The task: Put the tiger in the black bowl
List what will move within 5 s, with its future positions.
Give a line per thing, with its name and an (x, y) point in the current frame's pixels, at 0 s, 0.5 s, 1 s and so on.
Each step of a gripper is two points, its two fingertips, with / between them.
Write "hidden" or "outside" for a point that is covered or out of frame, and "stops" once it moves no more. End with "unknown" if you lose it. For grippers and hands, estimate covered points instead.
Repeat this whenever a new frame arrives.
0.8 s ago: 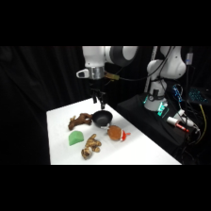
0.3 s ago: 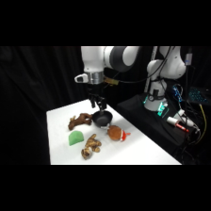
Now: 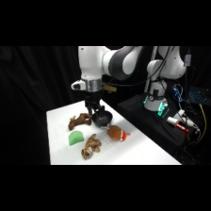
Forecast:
striped plush tiger: (91, 147) (91, 147) (91, 147) (91, 147) (90, 147) (88, 144) (88, 133) (92, 119) (99, 112) (102, 112) (101, 117)
gripper: (90, 114)/(99, 122) (83, 129)/(93, 137) (80, 140)/(91, 147) (82, 147)/(93, 154) (84, 152)/(90, 155) (84, 152)/(86, 153) (82, 139)/(84, 141) (88, 124)/(90, 125) (95, 115)/(96, 116) (99, 115)/(100, 116) (97, 113)/(100, 117)

